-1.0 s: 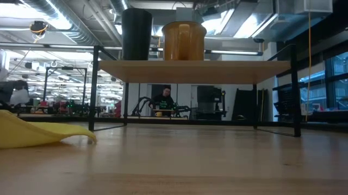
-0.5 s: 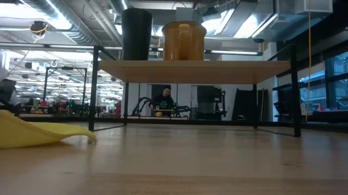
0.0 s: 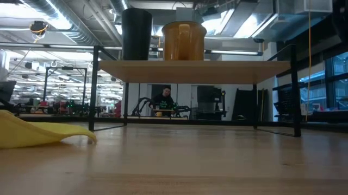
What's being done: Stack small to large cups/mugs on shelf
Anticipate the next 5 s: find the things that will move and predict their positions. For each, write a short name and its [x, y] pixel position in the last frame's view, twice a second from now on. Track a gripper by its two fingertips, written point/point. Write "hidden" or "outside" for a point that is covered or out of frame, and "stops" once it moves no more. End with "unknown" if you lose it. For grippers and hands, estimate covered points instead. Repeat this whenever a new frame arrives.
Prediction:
pale pink mug: hidden hidden [333, 12] [302, 23] [263, 37] [238, 44] stops
robot's right gripper: outside outside outside [266, 9]/[267, 10] [246, 39]/[247, 39] [239, 54]/[240, 54] [242, 51]/[244, 52] [236, 24]/[240, 30] outside outside outside

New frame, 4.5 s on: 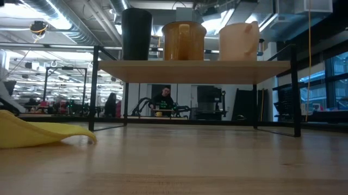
robot's left gripper: outside outside outside outside outside [38, 23]/[31, 17] [46, 27]/[40, 22] stops

